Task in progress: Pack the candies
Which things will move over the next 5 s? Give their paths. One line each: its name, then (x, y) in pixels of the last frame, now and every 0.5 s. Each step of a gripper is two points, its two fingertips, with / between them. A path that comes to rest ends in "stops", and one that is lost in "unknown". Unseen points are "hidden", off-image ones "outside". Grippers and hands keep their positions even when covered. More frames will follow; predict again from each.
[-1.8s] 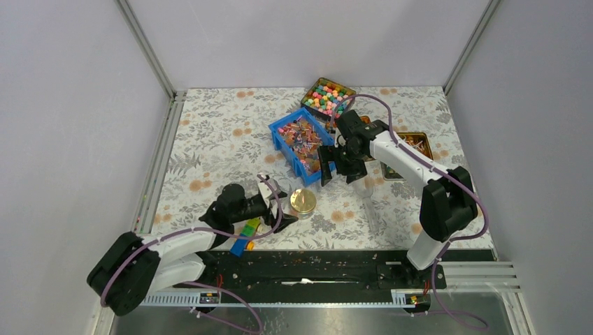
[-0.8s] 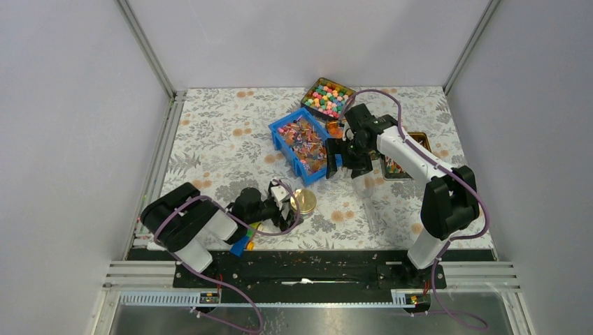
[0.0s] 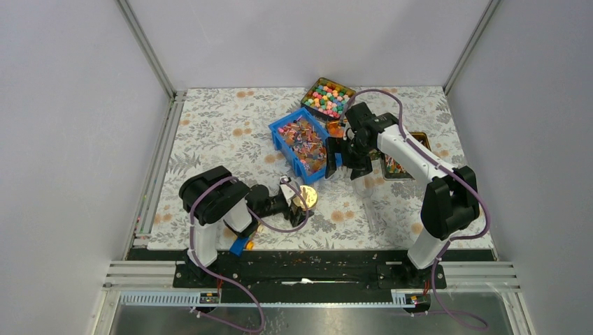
jar with gold lid: (304, 200) (304, 200) (301, 192) (298, 183) (296, 179) (295, 179) (295, 180) (295, 180) (295, 179) (295, 176) (293, 172)
robot's left gripper: (304, 191)/(314, 212) (307, 194)/(314, 214) (302, 190)/(309, 211) (300, 175)/(306, 199) (298, 170)/(302, 195) (301, 169)/(303, 196) (300, 171)/(301, 198) (299, 172)/(300, 198) (300, 170)/(301, 197) (300, 169)/(301, 196) (296, 159)/(303, 184)
robot's right gripper: (326, 176)/(350, 178) (325, 172)/(349, 174) (325, 166)/(349, 167) (320, 139)/(342, 135) (321, 154)/(328, 129) (305, 189)/(298, 156) (299, 188)/(292, 155) (299, 191)/(290, 159) (299, 192)/(291, 162) (298, 190)/(292, 161) (292, 180)/(294, 152)

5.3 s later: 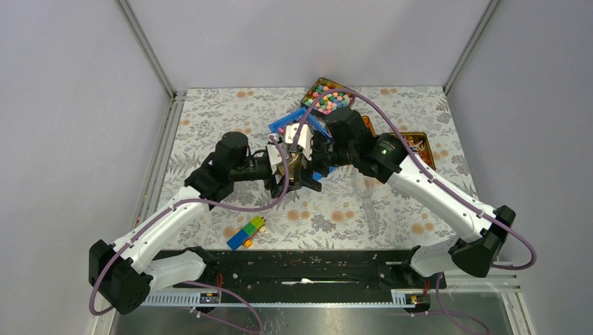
jar with gold lid: (291, 169) (292, 175) (290, 189) (290, 191) (290, 191) (292, 181) (293, 164) (294, 164) (295, 173) (296, 180) (296, 180)
robot's left gripper: (296, 160)/(302, 184) (294, 165)/(298, 191) (300, 180)/(297, 208) (301, 183)/(296, 211) (302, 182)/(297, 211) (302, 174)/(300, 201) (298, 155)/(304, 180) (295, 154)/(302, 179) (299, 163)/(301, 190) (306, 174)/(303, 201) (308, 173)/(303, 201)
robot's right gripper: (293, 183)/(296, 152) (309, 192)/(310, 160) (311, 194)/(304, 160) (302, 204)/(290, 171) (300, 202)/(289, 173) (299, 194)/(292, 165) (294, 176)/(297, 148) (291, 175)/(298, 145) (304, 184)/(305, 152) (309, 193)/(302, 160) (305, 192)/(297, 162)

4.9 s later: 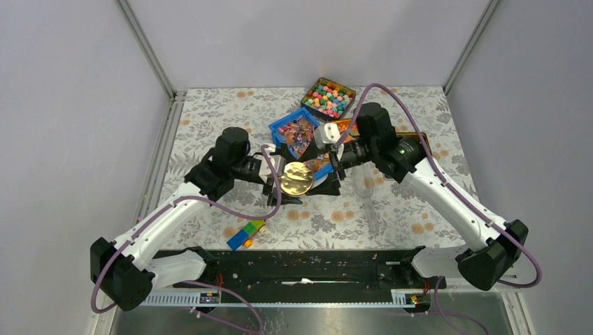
jar with gold lid: (296, 180) (296, 179) (297, 170) (296, 161) (295, 162) (298, 170) (307, 181) (311, 196) (309, 202) stops
robot's left gripper: (308, 173)/(304, 201) (308, 172)/(304, 200) (308, 163)/(308, 189) (302, 154)/(307, 178) (300, 154)/(306, 178) (301, 162)/(306, 185) (310, 175)/(314, 197) (314, 191)/(317, 212) (312, 196)/(316, 216) (310, 195)/(315, 219) (306, 189)/(312, 215)
robot's right gripper: (306, 193)/(297, 162) (304, 191)/(297, 163) (302, 182)/(301, 155) (295, 174)/(301, 148) (294, 173)/(303, 144) (298, 184)/(307, 154) (310, 201)/(319, 172) (320, 202)/(331, 173) (322, 203)/(335, 175) (321, 204)/(334, 176) (319, 206)/(330, 178)

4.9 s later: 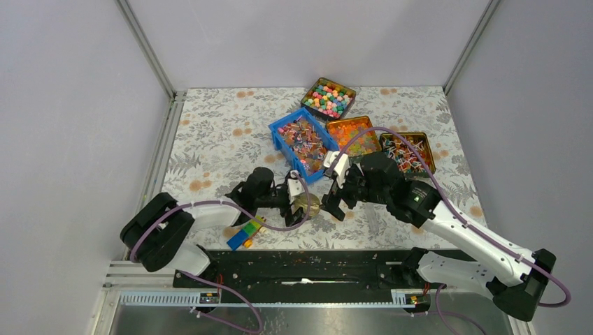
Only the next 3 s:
robot's left gripper: (306, 192)/(312, 217) (299, 169)/(310, 193) (243, 143)/(263, 154) (206, 153)/(232, 155) (208, 158)/(233, 159) (214, 157)/(238, 161) (213, 157)/(238, 161)
robot's right gripper: (319, 206)/(331, 178) (317, 205)/(327, 178) (341, 182)/(360, 169) (373, 177)/(397, 173) (376, 170)/(399, 168) (378, 162)/(400, 160) (378, 162)/(400, 160)

